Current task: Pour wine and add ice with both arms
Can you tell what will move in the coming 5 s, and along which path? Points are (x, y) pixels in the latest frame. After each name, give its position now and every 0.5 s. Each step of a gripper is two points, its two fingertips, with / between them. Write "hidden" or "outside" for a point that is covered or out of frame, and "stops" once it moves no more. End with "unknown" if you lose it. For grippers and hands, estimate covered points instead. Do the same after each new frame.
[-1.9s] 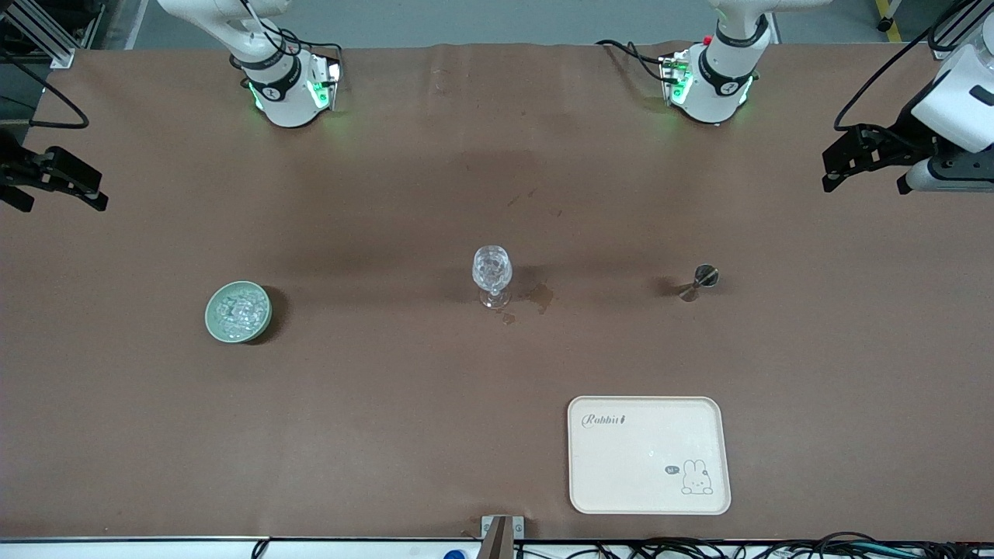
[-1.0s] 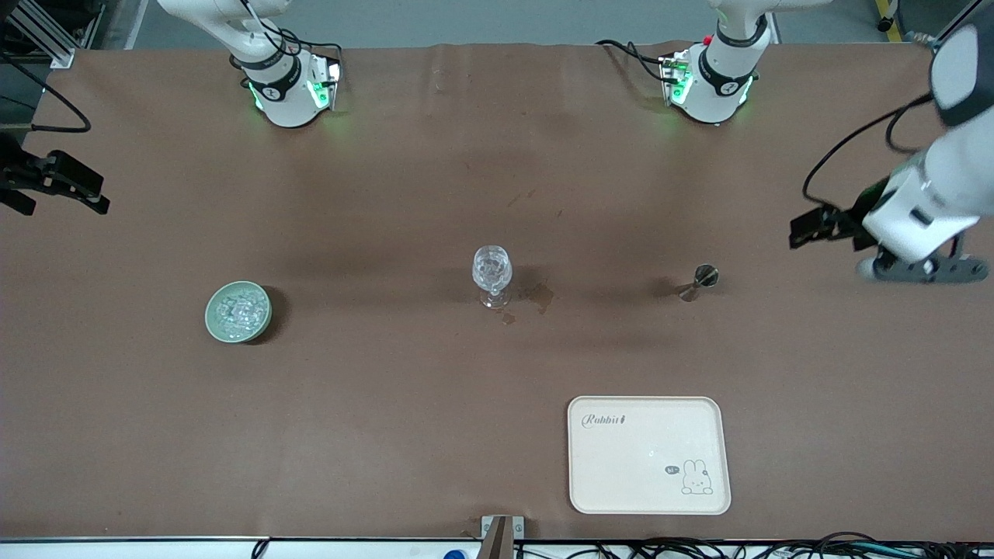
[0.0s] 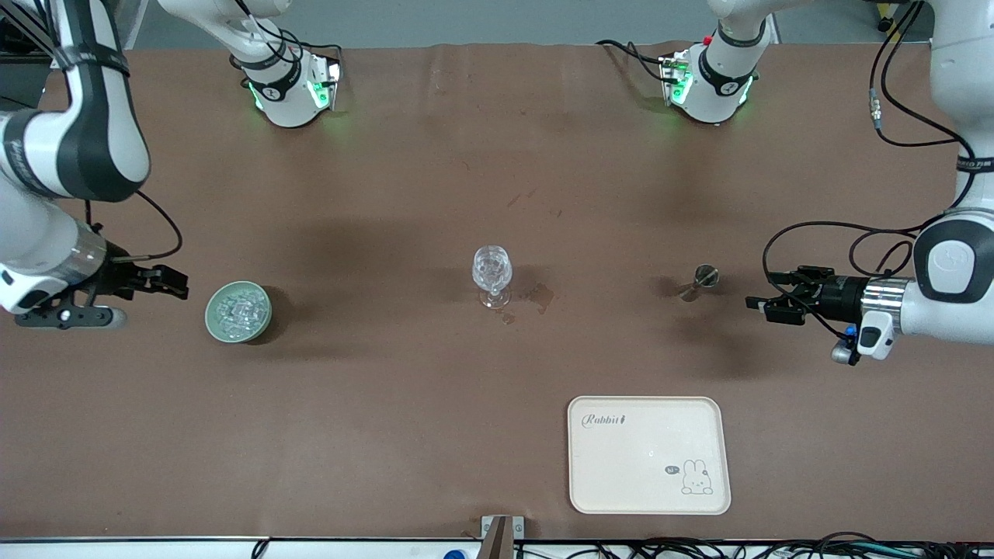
metal jigger: (699, 283) (699, 283) (699, 283) (699, 283) (697, 283) (686, 286) (675, 288) (654, 289) (591, 284) (548, 274) (520, 262)
clear ice cube: (244, 311) (244, 311) (244, 311) (244, 311) (244, 311) (244, 311) (244, 311) (244, 311) (243, 313) (217, 299) (172, 274)
robot's left gripper: (747, 301)/(767, 278) (716, 304)/(729, 275) (704, 305)/(714, 276) (696, 302)/(704, 275) (689, 296)/(695, 275) (689, 289)/(691, 281) (681, 294)/(683, 286) (646, 299)/(648, 290) (589, 292)/(592, 282) (545, 287)/(547, 277) (531, 275)/(533, 265)
robot's right gripper: (132, 295)/(183, 294) (171, 303)/(213, 302) (194, 306)/(232, 306) (210, 315)/(239, 316) (220, 315)/(241, 315) (224, 314)/(243, 315) (229, 314)/(240, 315) (229, 314)/(240, 314) (234, 312)/(244, 313) (192, 326)/(205, 326) (148, 302)/(162, 302)

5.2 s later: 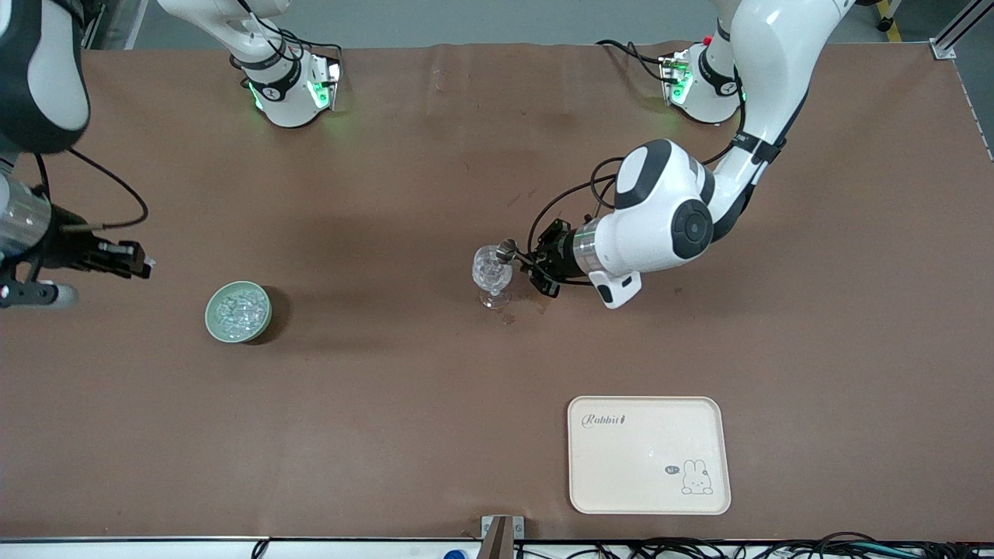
metal jigger: (506, 256) (502, 255) (498, 255) (497, 256) (497, 257) (497, 257) (499, 257) (503, 258) (521, 276) (564, 321) (610, 365)
clear ice cube: (151, 262) (153, 228) (156, 216) (157, 216) (157, 215) (159, 215) (161, 216) (162, 216) (184, 219) (240, 226) (317, 235)
robot's left gripper: (524, 268)/(526, 258) (525, 268)/(526, 258) (521, 267)/(522, 257) (522, 268)/(524, 259) (521, 269)/(522, 260) (521, 270)/(522, 261) (524, 267)/(525, 257) (526, 267)/(528, 257) (526, 271)/(526, 260) (548, 302)/(548, 290) (621, 383)/(618, 370)
robot's right gripper: (133, 275)/(148, 275) (134, 227)/(149, 227) (139, 228)/(154, 227) (139, 227)/(154, 227) (139, 226)/(154, 226) (141, 226)/(156, 225) (141, 226)/(156, 225) (144, 227)/(159, 226) (144, 228)/(159, 228) (176, 238)/(191, 237) (296, 253)/(311, 252)

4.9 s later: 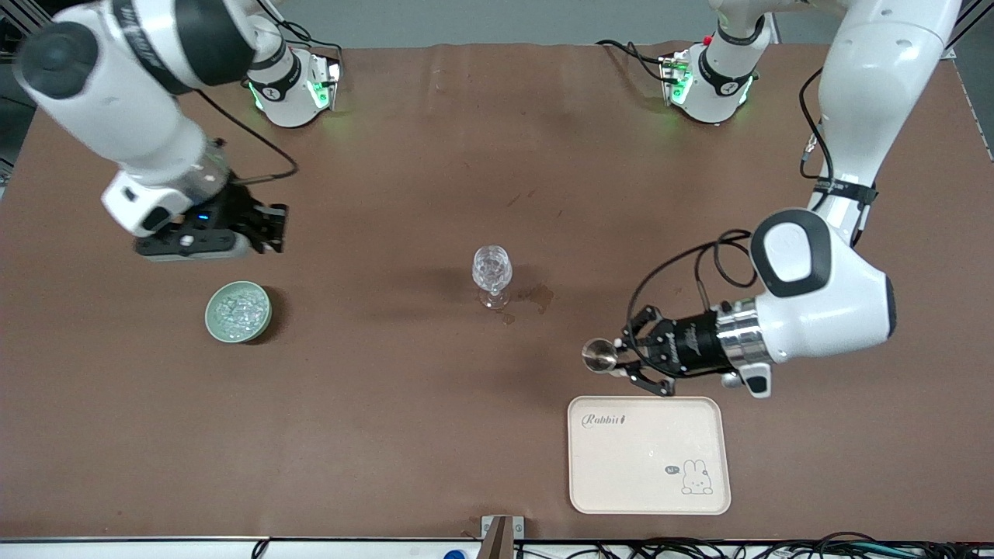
metal jigger: (598, 356) (652, 401) (671, 418) (669, 416) (669, 416) (675, 416) stops
clear ice cube: (284, 231) (433, 248) hidden hidden hidden (492, 270) stops
robot's left gripper: (607, 369)/(605, 357) (650, 414)/(646, 402) (667, 426)/(663, 416) (663, 424)/(659, 414) (665, 428)/(659, 412) (681, 439)/(669, 408) (728, 432)/(725, 387) (742, 406)/(763, 370) (754, 353)/(804, 334) (793, 265)/(858, 260) (798, 199)/(865, 201)
robot's right gripper: (269, 249)/(284, 248) (402, 265)/(415, 267) (482, 265)/(494, 267) (490, 258)/(503, 260) (477, 262)/(501, 265) (459, 266)/(503, 272) (365, 303)/(415, 307) (206, 303)/(259, 305) (140, 252)/(195, 257) (118, 222)/(172, 224) (88, 201)/(147, 198)

